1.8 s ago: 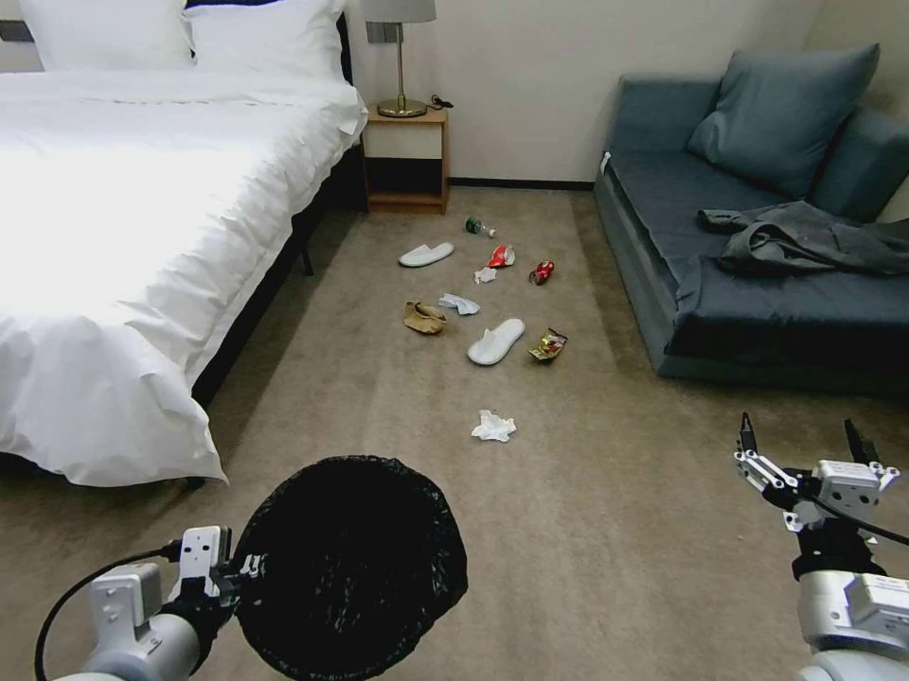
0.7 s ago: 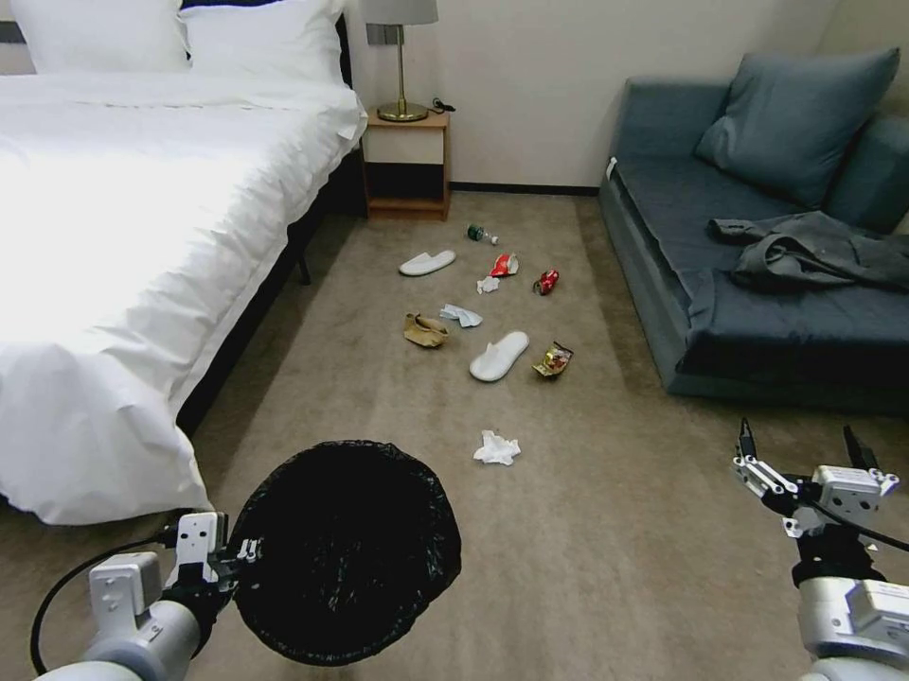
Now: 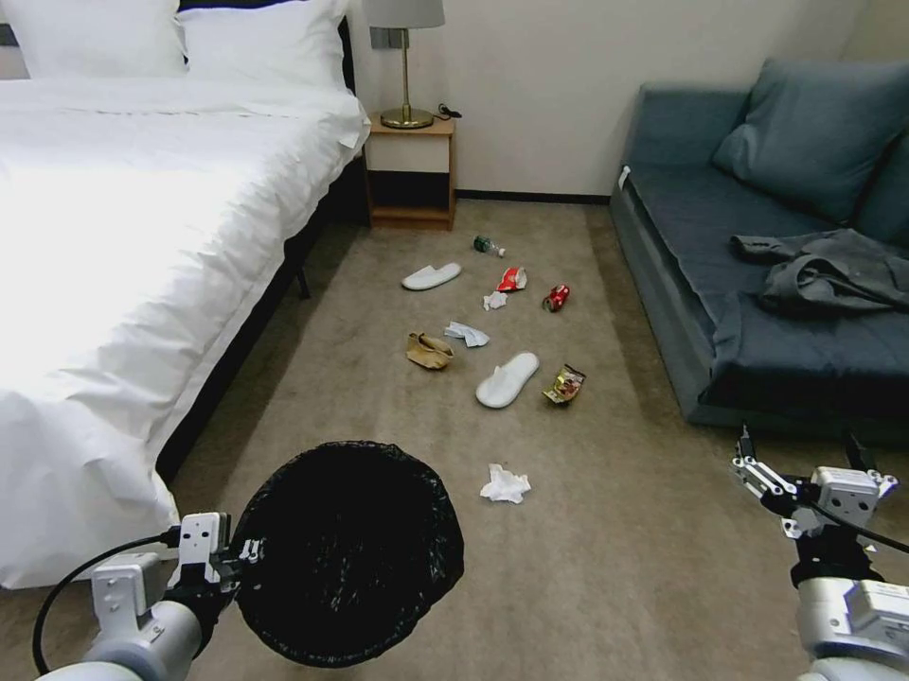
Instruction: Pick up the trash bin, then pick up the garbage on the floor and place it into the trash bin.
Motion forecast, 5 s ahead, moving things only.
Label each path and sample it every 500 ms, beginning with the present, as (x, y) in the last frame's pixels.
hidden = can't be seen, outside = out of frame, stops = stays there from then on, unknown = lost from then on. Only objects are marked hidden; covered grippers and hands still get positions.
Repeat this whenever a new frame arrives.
black-lined trash bin: (348, 553) (349, 556) (349, 559) (349, 560) (345, 556) (336, 558) (330, 567) (325, 577) (323, 586) stops
crumpled white tissue: (504, 485) (514, 516) (524, 546) (537, 577) (547, 600) stops
gold snack wrapper: (564, 384) (578, 406) (591, 427) (609, 450) (624, 467) stops
white slipper: (507, 380) (517, 400) (528, 419) (542, 440) (554, 455) stops
robot's left gripper: (260, 536) (260, 536) (260, 539) (262, 539) (259, 537) (248, 537) (241, 552) (235, 565) (231, 574) stops
robot's right gripper: (797, 440) (797, 440) (795, 440) (797, 441) (786, 444) (679, 481) (619, 541) (590, 571) (582, 615) (568, 616) (567, 617)

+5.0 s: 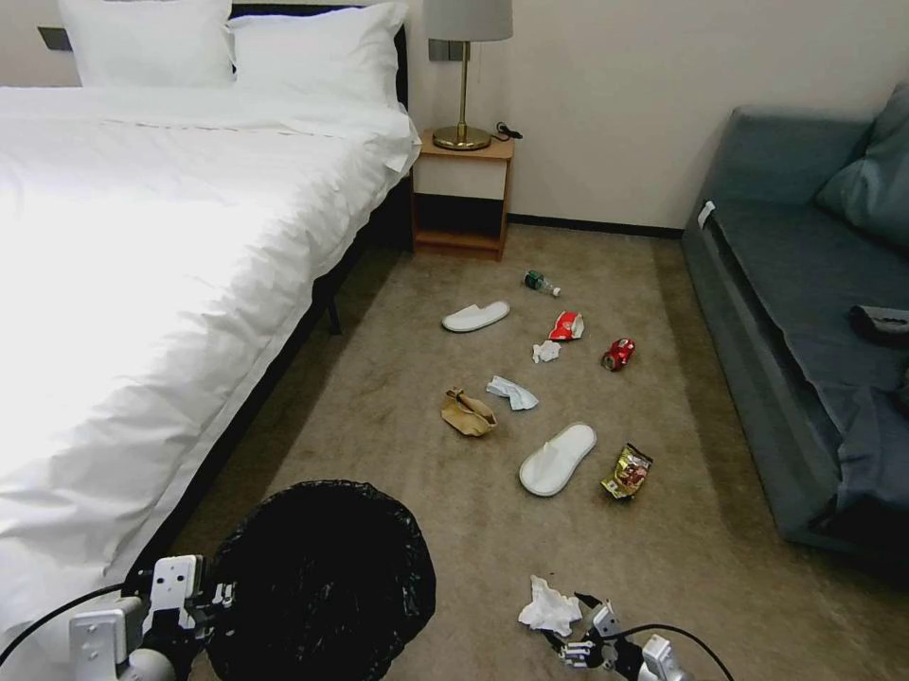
black-lined trash bin: (321, 592) (320, 592) (320, 592) (319, 588) (318, 585) (332, 560) (372, 537) (418, 522) stops
crumpled white tissue: (550, 607) (548, 607) (545, 607) (555, 594) (565, 577) (612, 455) (555, 404) (483, 415) (432, 487) (416, 581) (412, 565)
robot's left gripper: (229, 580) (229, 579) (229, 579) (227, 577) (229, 569) (244, 535) (276, 490) (343, 489) (346, 494) (343, 490) (338, 491)
robot's right gripper: (567, 617) (564, 615) (563, 617) (565, 620) (585, 577) (629, 458) (584, 397) (501, 430) (462, 493) (463, 494) (503, 412)

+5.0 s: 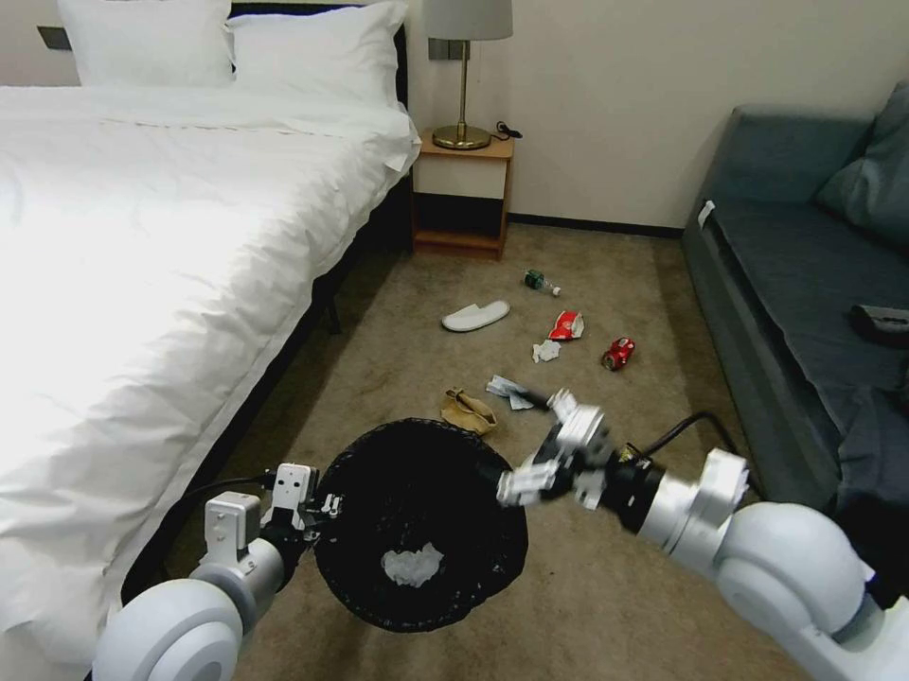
black-lined trash bin: (420, 525) (394, 521) (379, 514) (372, 512) (372, 513) (372, 514) (373, 516) (365, 511) (349, 495) (348, 497) (346, 504)
crumpled white tissue: (412, 565) (389, 562) (376, 554) (369, 553) (370, 553) (371, 554) (370, 556) (364, 551) (352, 535) (352, 538) (351, 545)
gold snack wrapper: (628, 472) (628, 472) (628, 472) (628, 472) (634, 490) (643, 514) (657, 553) (675, 597) (683, 619) stops
white slipper: (557, 460) (557, 460) (557, 460) (557, 460) (561, 477) (567, 499) (575, 535) (585, 577) (589, 597) stops
robot's left gripper: (338, 491) (308, 490) (292, 490) (286, 491) (285, 491) (283, 493) (283, 495) (274, 491) (256, 479) (258, 483) (257, 491)
robot's right gripper: (503, 412) (582, 372) (612, 422) (664, 439) (691, 435) (689, 437) (689, 447) (690, 453) (724, 499) (719, 567) (685, 596)

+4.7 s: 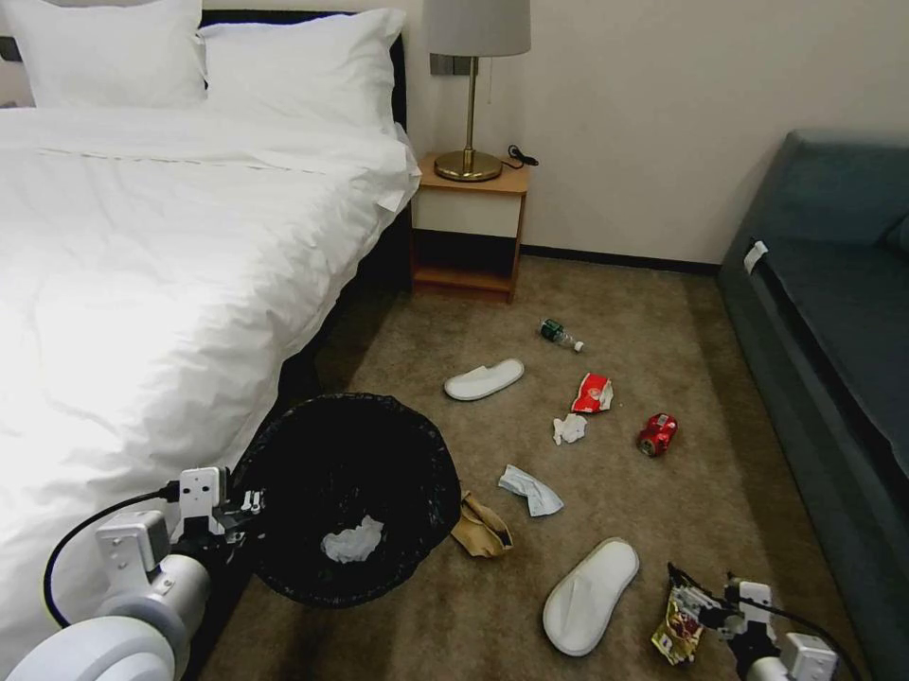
black-lined trash bin: (348, 499) (345, 507) (349, 515) (351, 523) (352, 526) (353, 526) (353, 526) (356, 524) (365, 522) (378, 521) (382, 521)
crumpled white tissue: (352, 541) (349, 548) (350, 557) (351, 565) (351, 569) (352, 568) (352, 568) (354, 565) (362, 563) (375, 562) (379, 561)
gold snack wrapper: (683, 619) (683, 619) (683, 617) (680, 614) (682, 604) (695, 585) (709, 566) (695, 461) (622, 352) (481, 350) (388, 400)
robot's left gripper: (258, 487) (257, 493) (259, 499) (260, 507) (260, 511) (262, 510) (262, 511) (263, 505) (271, 500) (292, 497) (295, 495)
robot's right gripper: (703, 580) (682, 605) (690, 620) (682, 640) (676, 640) (675, 634) (697, 604) (715, 490) (599, 379) (489, 390) (405, 460)

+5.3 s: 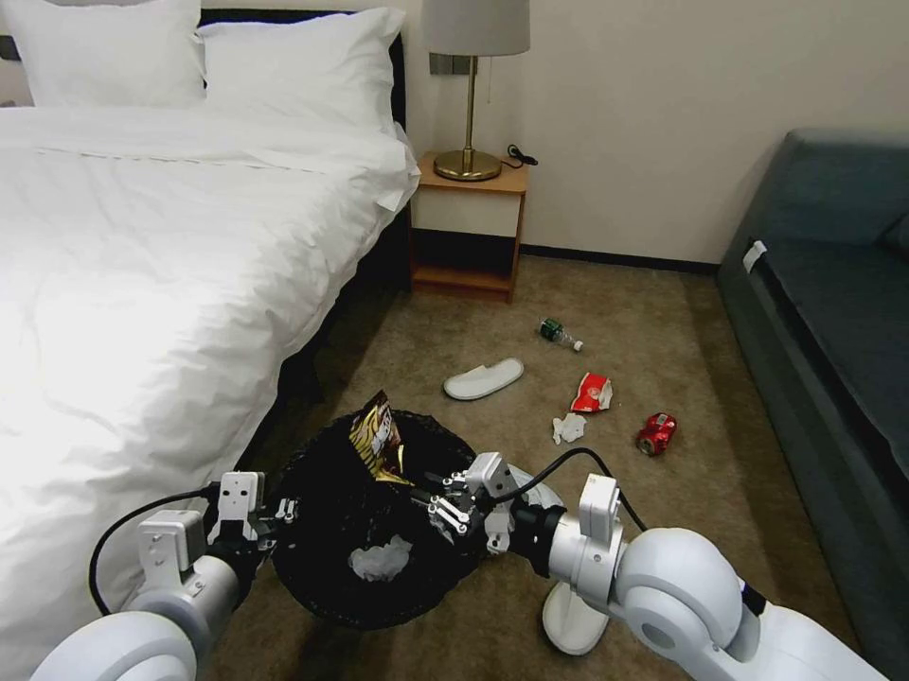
gold snack wrapper: (379, 441) (386, 536) (391, 543) (386, 545) (384, 541) (383, 539) (383, 542) stops
robot's right gripper: (412, 485) (418, 469) (460, 405) (569, 375) (599, 453) (609, 519) (615, 568) (601, 598) (589, 601) (578, 598) (579, 603)

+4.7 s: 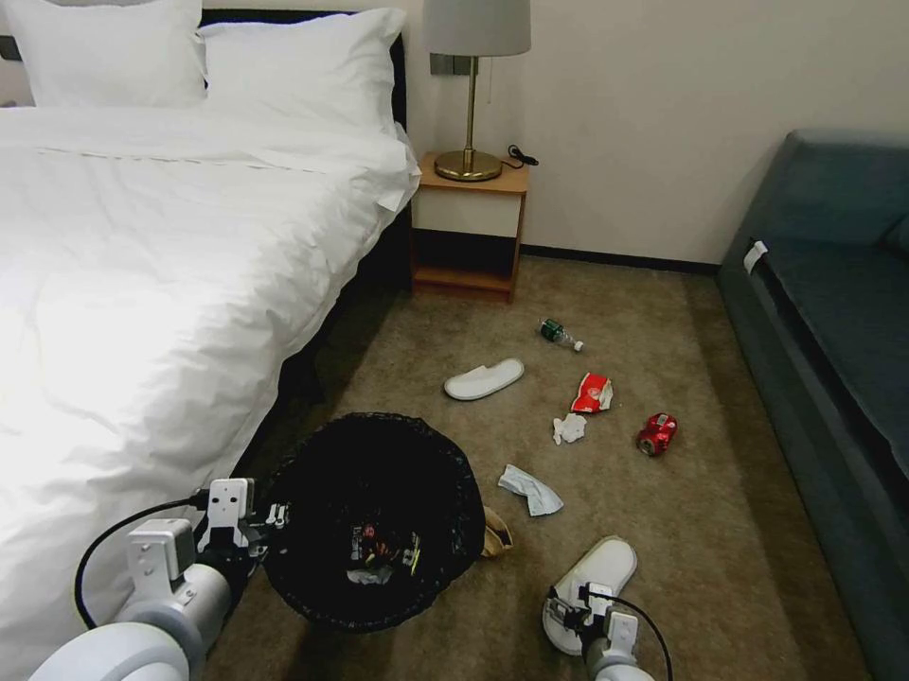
black-lined trash bin: (374, 522) (375, 522) (375, 522) (376, 521) (376, 521) (386, 522) (396, 524) (405, 525) (402, 522) (399, 521) (392, 519)
crumpled white tissue: (372, 565) (374, 563) (374, 563) (374, 562) (375, 562) (385, 564) (395, 566) (403, 566) hidden hidden hidden
gold snack wrapper: (385, 549) (386, 548) (387, 547) (387, 547) (388, 546) (398, 548) (407, 551) (416, 550) hidden hidden hidden
white slipper: (589, 597) (588, 596) (591, 541) (595, 486) (598, 431) (534, 412) (470, 392) (413, 402) (392, 466) (378, 506) (371, 505)
robot's left gripper: (284, 499) (286, 498) (286, 494) (288, 493) (287, 497) (289, 499) (304, 500) (315, 498) (312, 496) (309, 497) (302, 500)
robot's right gripper: (579, 599) (577, 599) (576, 594) (589, 568) (605, 447) (560, 349) (489, 346) (433, 423) (427, 429) (455, 381) (532, 315)

